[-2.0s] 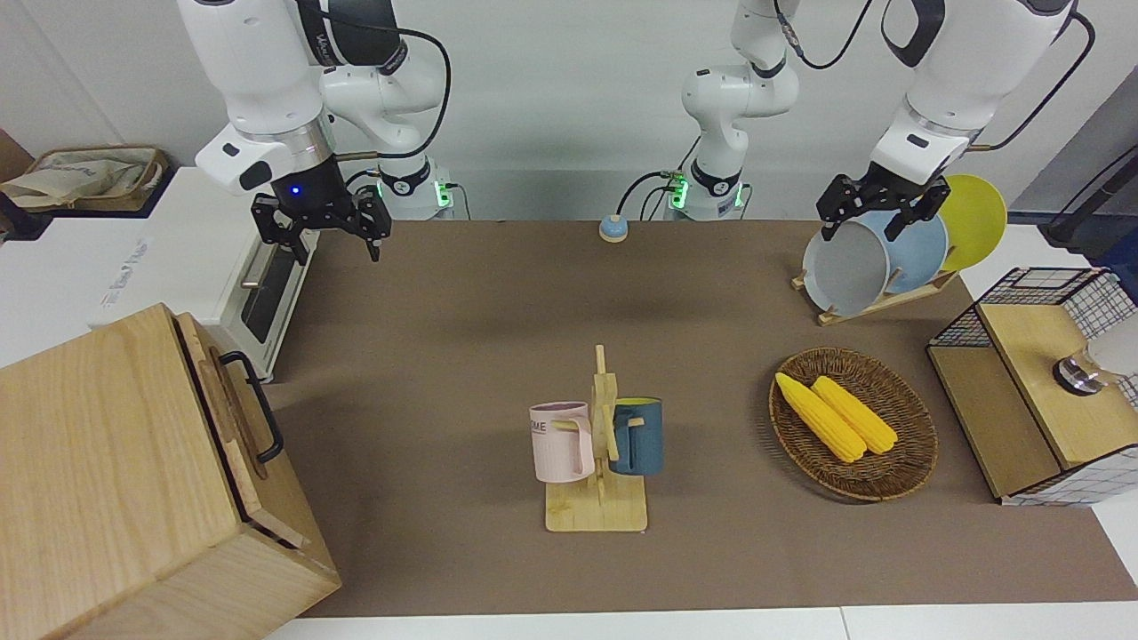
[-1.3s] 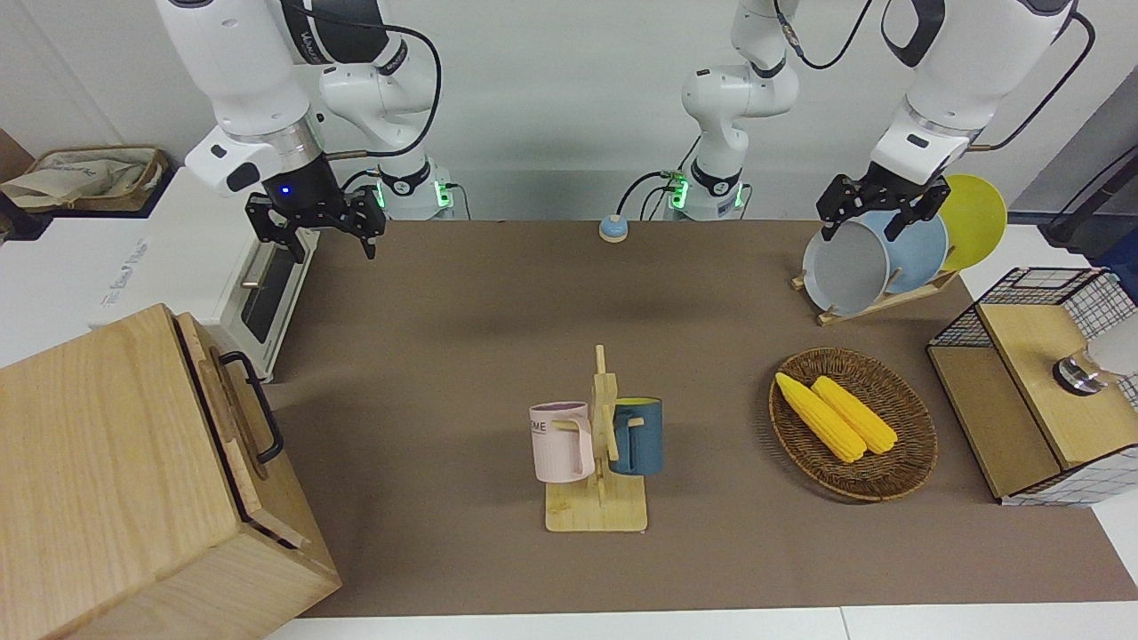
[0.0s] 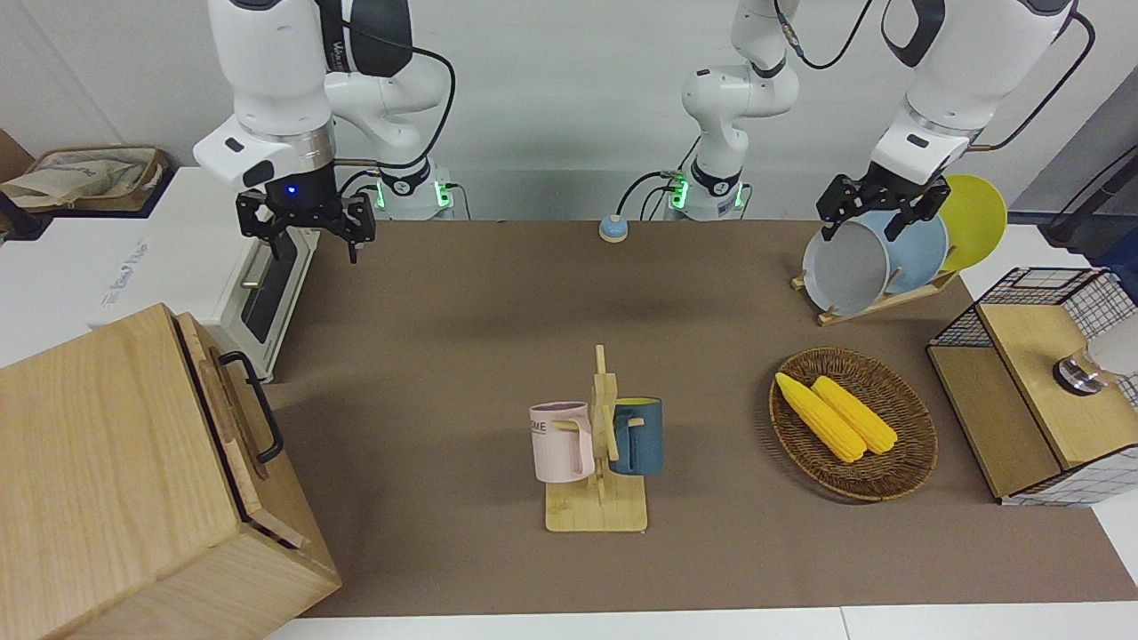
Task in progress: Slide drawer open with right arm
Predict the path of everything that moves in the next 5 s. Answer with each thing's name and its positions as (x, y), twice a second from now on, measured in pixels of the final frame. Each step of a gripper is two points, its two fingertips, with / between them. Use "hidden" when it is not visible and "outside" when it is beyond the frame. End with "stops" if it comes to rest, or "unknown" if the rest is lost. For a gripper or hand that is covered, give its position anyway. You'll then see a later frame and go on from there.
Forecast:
robot's right gripper: (284, 256)/(353, 259) (276, 253)/(347, 263) (285, 260)/(348, 279) (273, 282)/(326, 305) (278, 322)/(319, 346) (262, 361)/(299, 388) (250, 375)/(283, 403) (239, 374)/(269, 405) (229, 390)/(258, 416) (239, 408)/(245, 414) (239, 409)/(245, 414)

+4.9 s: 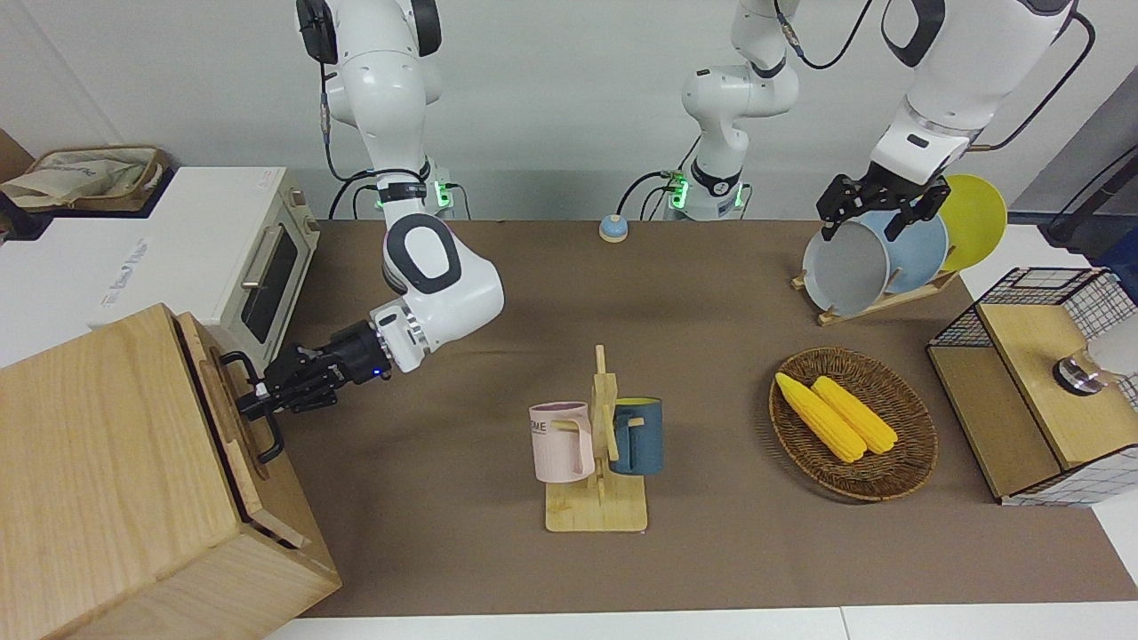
wooden drawer with black handle: (149, 475) (177, 461) (226, 439) (260, 422) (288, 408) (316, 394) stops
small green packet: hidden (226, 412) (271, 391) (308, 373) (338, 358) (368, 342) stops
robot's right gripper: (239, 409)/(245, 414) (261, 398)/(267, 404) (320, 368)/(324, 374) (363, 347)/(366, 353) (398, 330)/(400, 336) (418, 318)/(420, 325) (423, 315)/(425, 324) (432, 290)/(439, 323) (434, 284)/(445, 322) (440, 284)/(457, 323) (451, 276)/(480, 314)

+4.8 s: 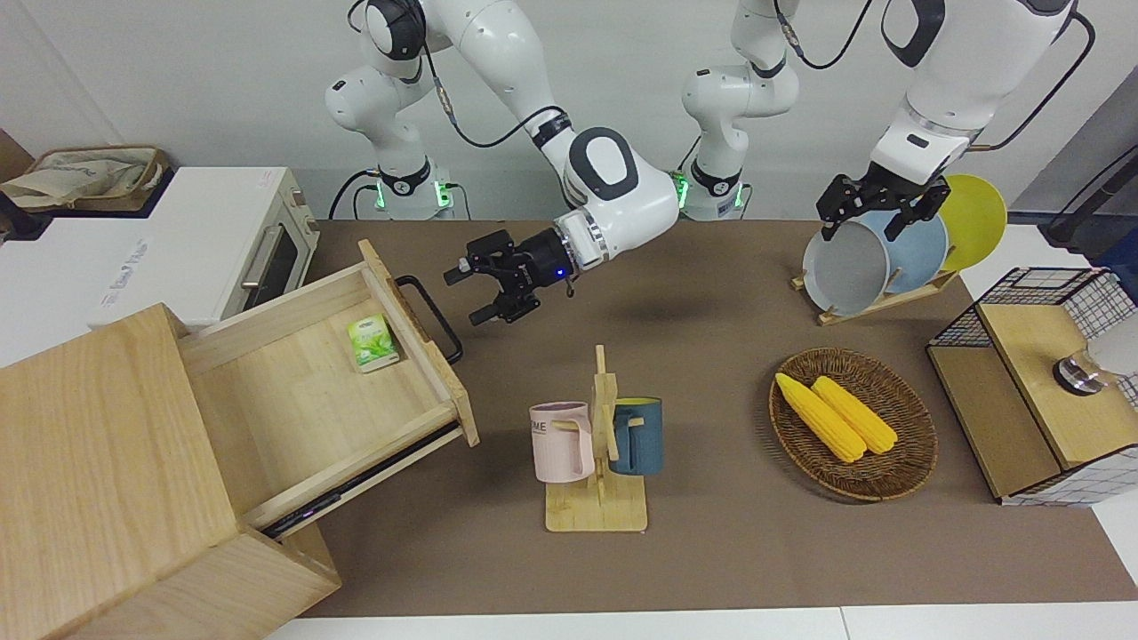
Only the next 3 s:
robot's right gripper: (447, 281)/(470, 319) (452, 272)/(488, 309) (419, 260)/(470, 293) (390, 235)/(450, 261) (349, 223)/(415, 240) (315, 224)/(379, 236) (304, 238)/(368, 246)

